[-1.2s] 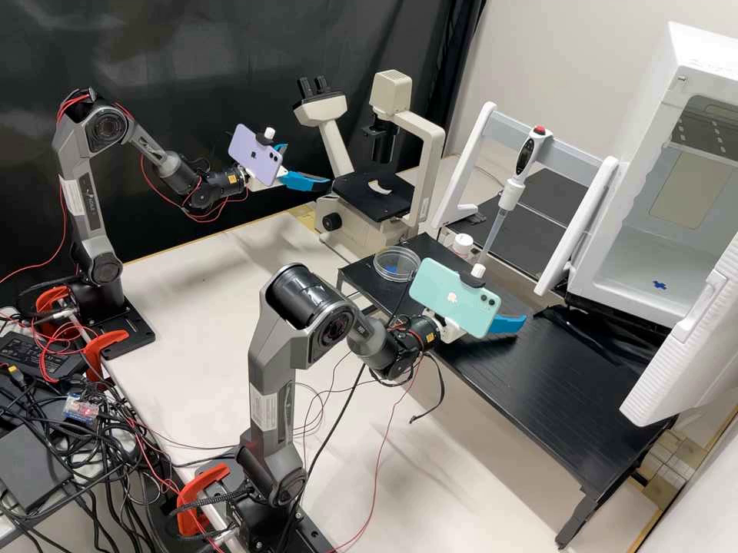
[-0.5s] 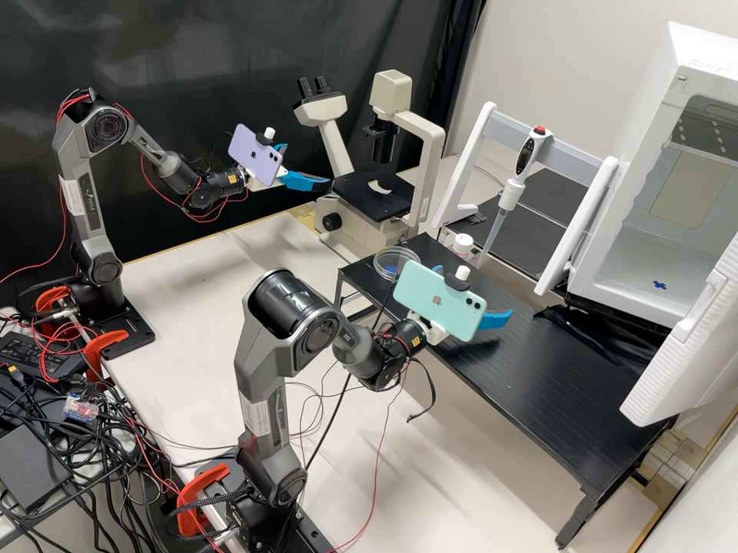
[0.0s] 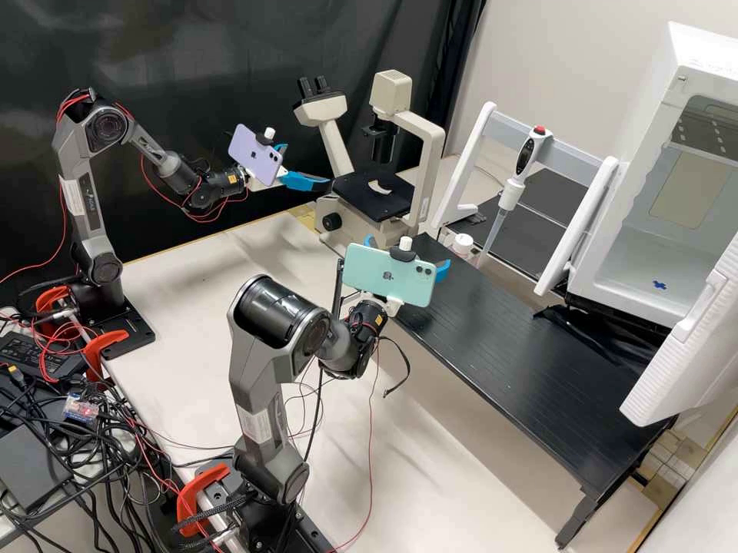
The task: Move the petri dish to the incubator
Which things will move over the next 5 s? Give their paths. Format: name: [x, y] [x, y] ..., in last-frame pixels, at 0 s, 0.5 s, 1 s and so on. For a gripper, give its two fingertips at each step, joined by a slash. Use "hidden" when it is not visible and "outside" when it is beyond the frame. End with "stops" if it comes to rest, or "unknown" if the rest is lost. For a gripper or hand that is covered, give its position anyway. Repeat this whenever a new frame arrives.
clear petri dish: hidden [395, 264] [395, 264] [396, 263] [400, 263] [451, 286] [513, 314] hidden hidden hidden hidden
robot's right gripper: [445, 268]/[373, 243] [426, 280]/[357, 259] [415, 274]/[373, 262] [420, 277]/[378, 263] [424, 279]/[382, 264] [430, 280]/[389, 265] [538, 329]/[496, 300] [626, 332]/[581, 297] [682, 317]/[639, 280] [695, 286]/[651, 253] [678, 299]/[637, 267]

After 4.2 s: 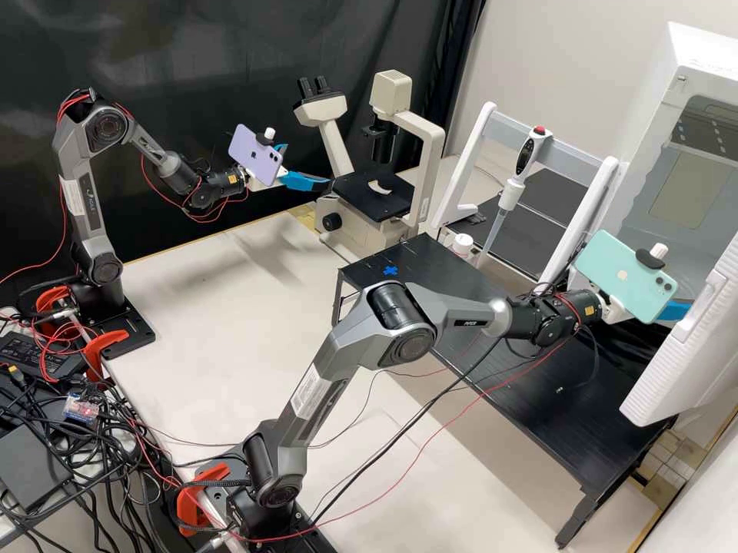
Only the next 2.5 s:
robot's right gripper: [696, 303]/[653, 268] [684, 287]/[642, 255] [689, 314]/[623, 263] [693, 321]/[627, 271] [702, 338]/[631, 282] [669, 325]/[591, 262]

